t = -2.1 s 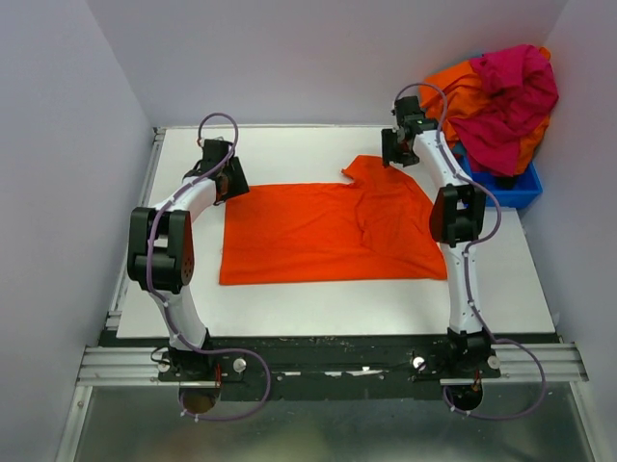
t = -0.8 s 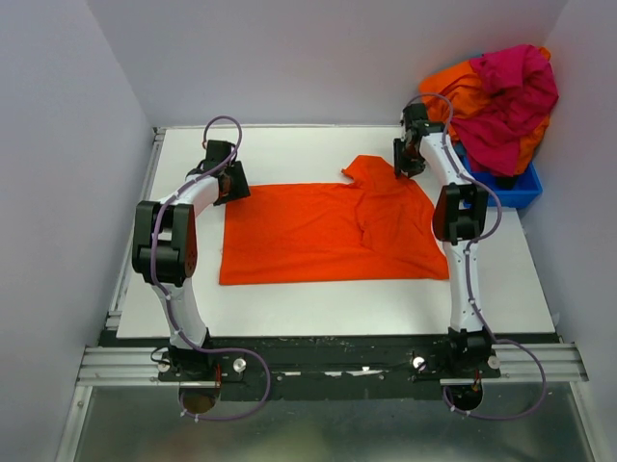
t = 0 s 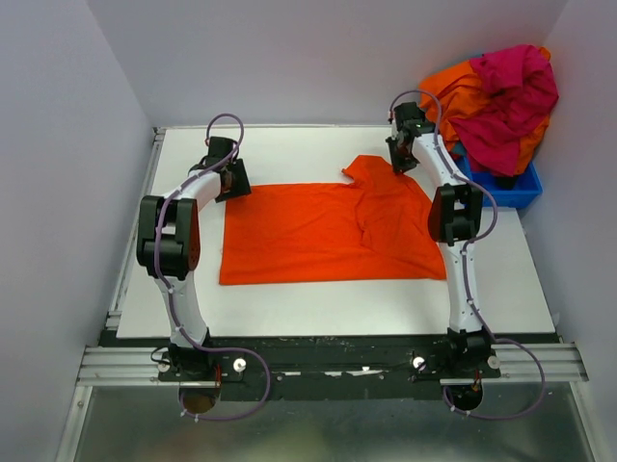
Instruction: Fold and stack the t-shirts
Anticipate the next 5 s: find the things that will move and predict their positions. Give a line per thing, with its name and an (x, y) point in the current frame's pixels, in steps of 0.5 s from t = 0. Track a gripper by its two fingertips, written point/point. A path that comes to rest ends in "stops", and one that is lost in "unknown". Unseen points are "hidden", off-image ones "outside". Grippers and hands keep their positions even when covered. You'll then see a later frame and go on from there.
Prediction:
robot's left gripper: (229, 197)/(246, 193) (228, 194)/(243, 189) (227, 193)/(240, 189) (222, 189)/(236, 185) (225, 189)/(233, 187) (228, 190)/(228, 190) stops
robot's right gripper: (397, 173)/(402, 172) (399, 174)/(399, 174) (399, 174)/(399, 174) (399, 174)/(399, 174) (399, 174)/(399, 174) (400, 166)/(400, 166) (404, 169)/(404, 169) (406, 169)/(410, 169) (394, 160)/(405, 159) (394, 165)/(403, 165) (395, 170)/(395, 170)

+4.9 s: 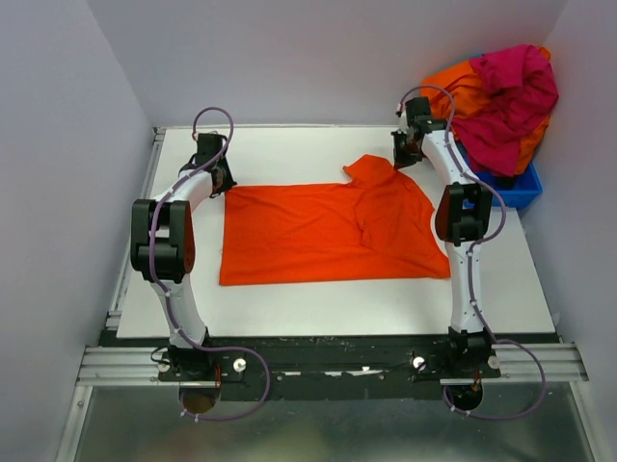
orange t-shirt: (334, 228) (335, 228) (335, 229) (333, 235) (332, 240) (334, 245) (334, 248) stops
robot's left gripper: (226, 187)/(226, 187) (226, 187)/(226, 187) (227, 192)/(227, 192) (220, 196)/(220, 196) (217, 199)/(217, 199) (216, 213)/(216, 213) (213, 234)/(226, 229) (223, 205)/(237, 200) (206, 234)/(212, 231) (210, 238)/(218, 234) (209, 243)/(217, 239)
robot's right gripper: (395, 169)/(395, 169) (401, 168)/(401, 168) (408, 179)/(408, 179) (420, 184)/(420, 184) (427, 200)/(427, 200) (427, 222)/(427, 222) (421, 242)/(429, 246) (408, 205)/(420, 210) (400, 208)/(412, 212) (376, 220)/(383, 222) (391, 233)/(391, 233)

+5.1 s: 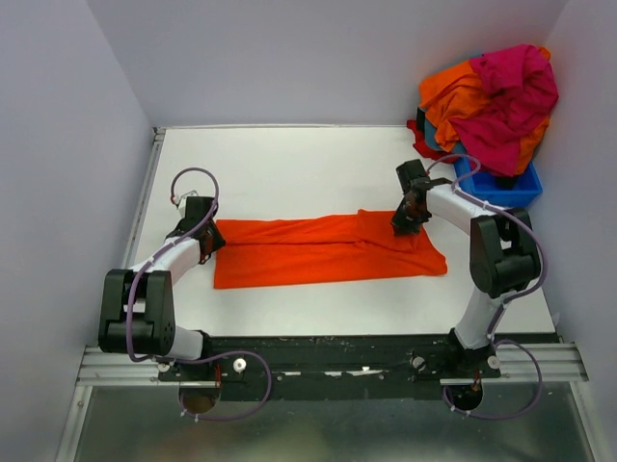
robot's left gripper: (209, 246)/(216, 242) (201, 241)/(213, 235) (191, 246)/(208, 235) (199, 242)/(214, 231) (261, 217)/(274, 213) (309, 216)/(309, 216) (315, 222)/(315, 222) (315, 222)/(315, 222) (315, 222)/(315, 222) (324, 215)/(324, 215) (353, 222)/(353, 222)
robot's right gripper: (398, 234)/(398, 234) (405, 236)/(405, 236) (405, 236)/(405, 236) (406, 235)/(406, 235) (393, 217)/(399, 218) (357, 203)/(367, 204) (359, 216)/(362, 216) (370, 232)/(370, 232) (371, 264)/(386, 266) (378, 226)/(378, 226) (376, 234)/(376, 234)

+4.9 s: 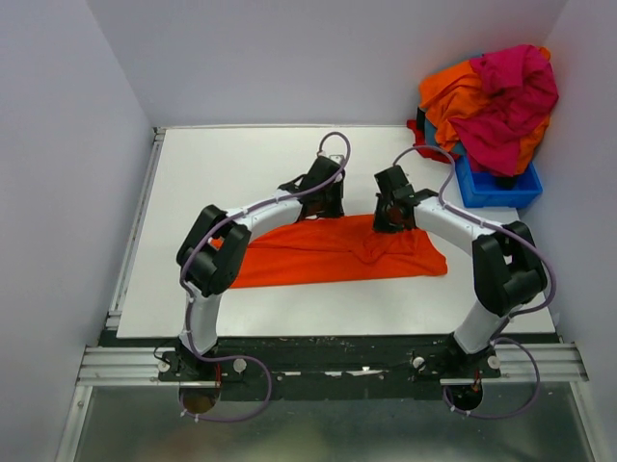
robot's left gripper: (344, 215)/(344, 215) (368, 233)/(368, 233) (368, 231)/(368, 231) (368, 231)/(368, 231) (364, 225)/(368, 226) (356, 239)/(368, 244) (362, 264)/(370, 272) (371, 261)/(380, 272) (368, 271)/(368, 271) (357, 262)/(357, 262) (340, 264)/(351, 275)
robot's right gripper: (376, 230)/(376, 230) (382, 254)/(382, 254) (398, 246)/(398, 246) (410, 263)/(410, 263) (413, 246)/(413, 246) (404, 243)/(404, 243) (400, 241)/(400, 241) stops

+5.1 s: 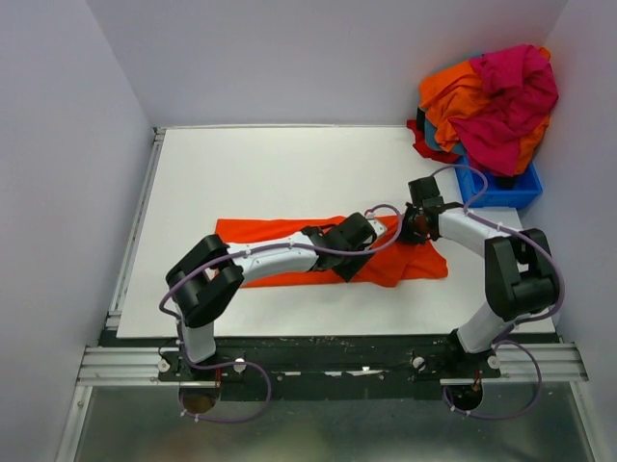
robot's left gripper: (340, 261)/(352, 273) (365, 226)/(366, 227) (371, 237)/(371, 237) (374, 228)/(374, 228) (331, 217)/(331, 217) (295, 228)/(295, 228) (291, 249)/(291, 249) (278, 245)/(278, 245) (251, 244)/(251, 244) (247, 248)/(247, 248) (226, 239)/(226, 239)
robot's right gripper: (398, 240)/(398, 240) (400, 248)/(400, 248) (411, 265)/(411, 265) (392, 274)/(392, 274) (390, 243)/(390, 243) (339, 231)/(339, 231) (332, 242)/(332, 242) (333, 240)/(333, 240) stops

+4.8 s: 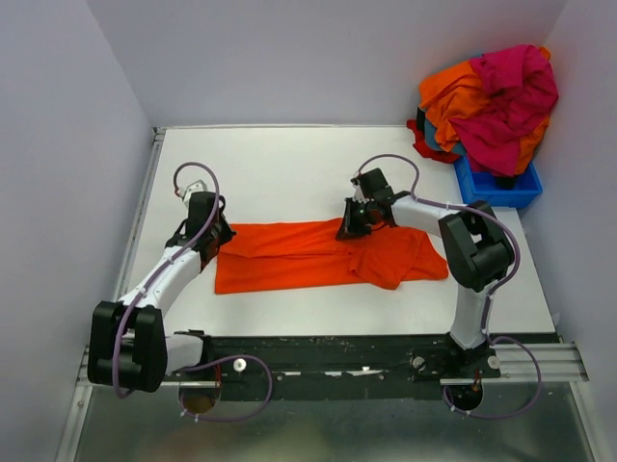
orange t-shirt: (331, 254) (331, 254) (331, 254) (331, 254) (331, 253) (333, 245) (339, 254) (343, 260) stops
robot's left gripper: (228, 230)/(228, 230) (227, 251)/(227, 251) (233, 223)/(233, 223) (242, 233)/(242, 233) (236, 242)/(236, 242) (262, 254)/(262, 254) (264, 276)/(264, 276) (247, 259)/(247, 259) (289, 214)/(289, 214) (351, 207)/(359, 208) (365, 209)/(375, 211)
robot's right gripper: (337, 238)/(337, 238) (342, 235)/(342, 235) (395, 228)/(395, 228) (410, 235)/(410, 235) (413, 223)/(413, 223) (391, 190)/(391, 190) (400, 194)/(400, 194) (425, 187)/(425, 187) (418, 227)/(418, 227) (432, 240)/(432, 240) (430, 236)/(435, 239)

